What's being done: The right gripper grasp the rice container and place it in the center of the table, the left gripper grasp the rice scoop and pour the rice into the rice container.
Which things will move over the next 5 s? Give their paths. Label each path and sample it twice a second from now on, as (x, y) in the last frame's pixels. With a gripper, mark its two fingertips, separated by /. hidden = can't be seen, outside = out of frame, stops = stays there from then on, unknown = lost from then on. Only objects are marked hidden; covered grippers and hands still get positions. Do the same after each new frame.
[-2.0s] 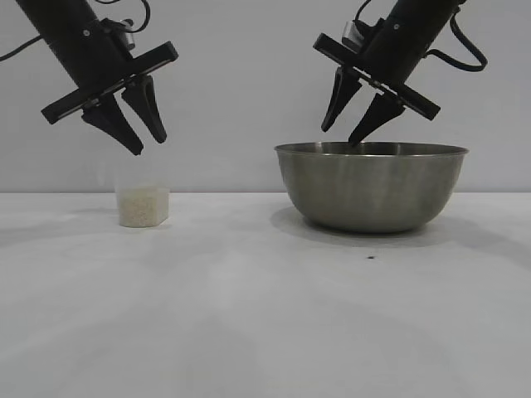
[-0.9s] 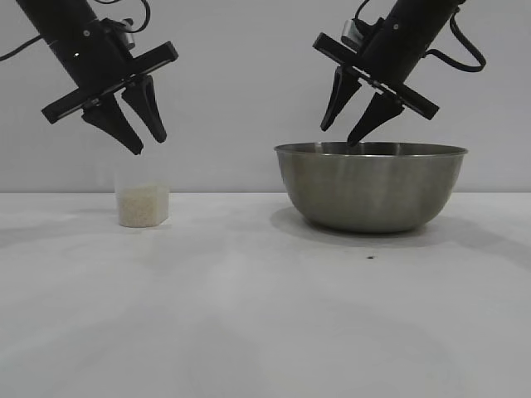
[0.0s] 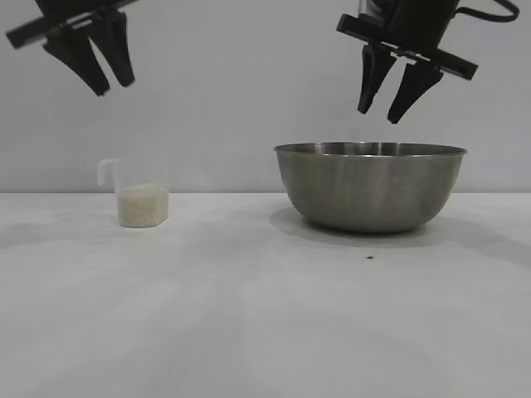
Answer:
stainless steel bowl: (371, 185) (371, 185) (371, 185) (371, 185) (367, 185) (360, 185) (350, 184) (326, 165) (301, 146) (300, 175) (290, 185)
robot's left gripper: (117, 95)/(135, 89) (41, 65)/(62, 65) outside/(7, 94) outside stops
robot's right gripper: (360, 121)/(381, 129) (408, 108)/(431, 110) (439, 122)/(462, 122) (433, 177)/(456, 179) (429, 191)/(453, 193) (434, 191)/(434, 191) (425, 189)/(425, 189) (407, 153)/(407, 153) (376, 145)/(376, 145) (390, 189)/(390, 189) (371, 185)/(371, 185)

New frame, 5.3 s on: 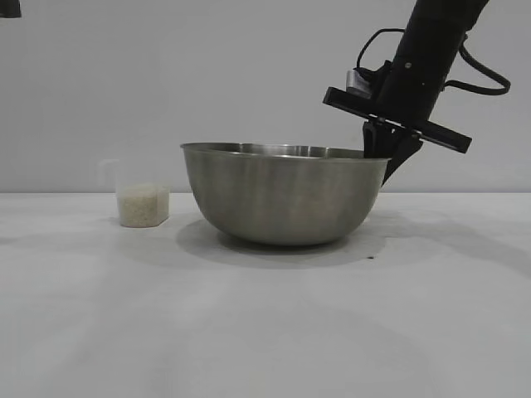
robot's right gripper: (362, 198)/(362, 198) (361, 197)/(361, 197) (353, 195)/(367, 200) (348, 155)/(367, 162) (419, 114)/(441, 116) (491, 102)/(514, 103) (500, 103)/(523, 103) (517, 78)/outside outside outside outside

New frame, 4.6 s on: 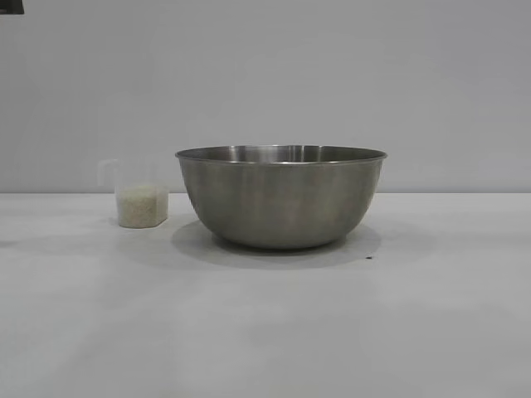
robot's left gripper: outside outside outside outside outside outside outside outside/(3, 84) outside/(15, 129) outside/(19, 148) outside/(9, 167)

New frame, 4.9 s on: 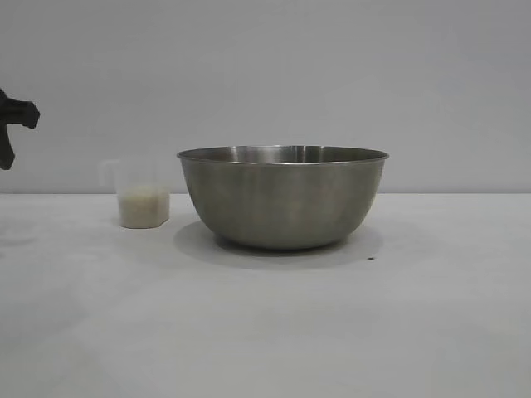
robot's left gripper: outside/(11, 165) outside/(3, 168) outside/(5, 143) (21, 136)/(40, 138) (44, 165)/(61, 167) (44, 165)/(62, 167) (51, 157)/(70, 158) (64, 184)/(82, 185) (83, 173)/(101, 173) (83, 191)/(101, 192) (87, 195)/(105, 195)

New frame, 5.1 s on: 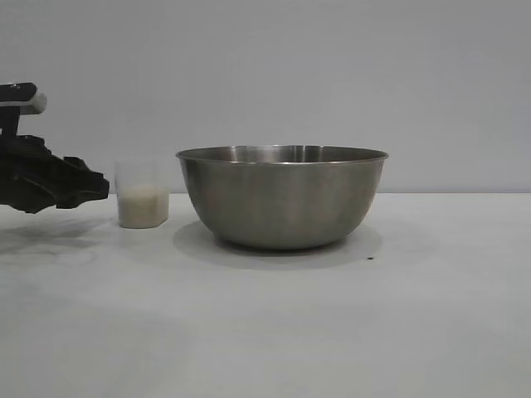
clear plastic rice scoop: (141, 194) (141, 194) (141, 194) (141, 194) (140, 195) (139, 196) (138, 196) (134, 191) (130, 147) (129, 71) (159, 45)
robot's left gripper: (88, 194)/(106, 194) (95, 195)/(112, 195) (101, 194)/(118, 194) (104, 184)/(121, 183) (107, 183)/(119, 182) (119, 183)/(119, 183) (119, 184)/(119, 184) (119, 179)/(119, 179) (113, 140)/(113, 140) (110, 54)/(110, 54) (138, 27)/(138, 27)

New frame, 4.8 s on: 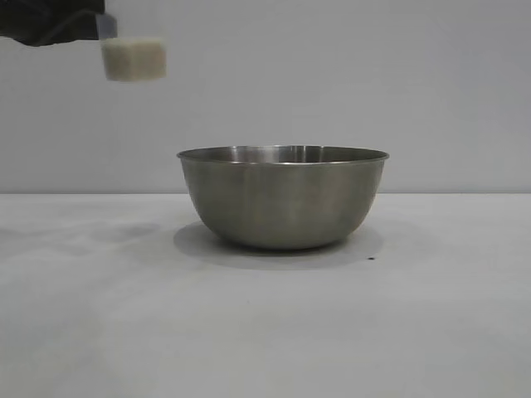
clear plastic rice scoop: (133, 45) (197, 44) (249, 54) (252, 76) (253, 92) (253, 103) (259, 96) (272, 95) (275, 108) (272, 116) (270, 109)
robot's left gripper: (115, 30)/(115, 30) (188, 17)/(188, 17) (235, 36)/(235, 36) (249, 62)/(249, 62) (259, 69)/(259, 69) (259, 69)/(259, 69) (270, 53)/(270, 53) (297, 50)/(297, 50) (298, 74)/(298, 74) (297, 78)/(297, 78) (297, 78)/(297, 78)

